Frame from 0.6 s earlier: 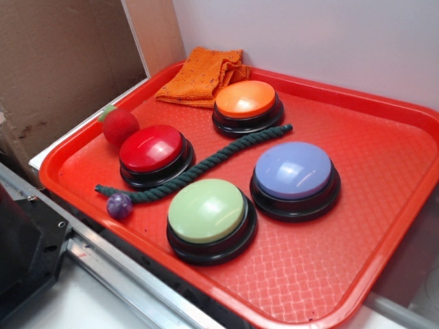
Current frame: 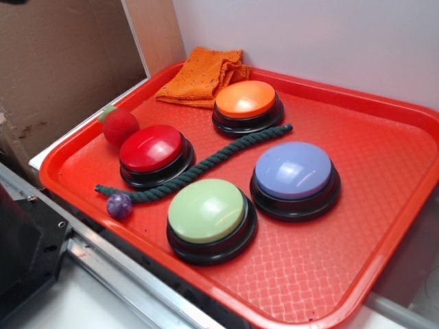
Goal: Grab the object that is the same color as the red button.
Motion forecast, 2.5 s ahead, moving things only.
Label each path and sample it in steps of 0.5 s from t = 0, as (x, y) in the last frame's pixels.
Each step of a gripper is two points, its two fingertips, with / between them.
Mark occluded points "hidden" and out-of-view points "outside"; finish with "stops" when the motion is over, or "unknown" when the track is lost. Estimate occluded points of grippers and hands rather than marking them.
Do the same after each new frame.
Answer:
red toy strawberry: (119, 126) (119, 126) (119, 126) (119, 126) (118, 127) (113, 102)
robot's right gripper: outside (30, 35)/(89, 30) (63, 84)/(117, 66) (98, 121)/(144, 100) (106, 143)/(147, 127) (107, 124)/(139, 115)

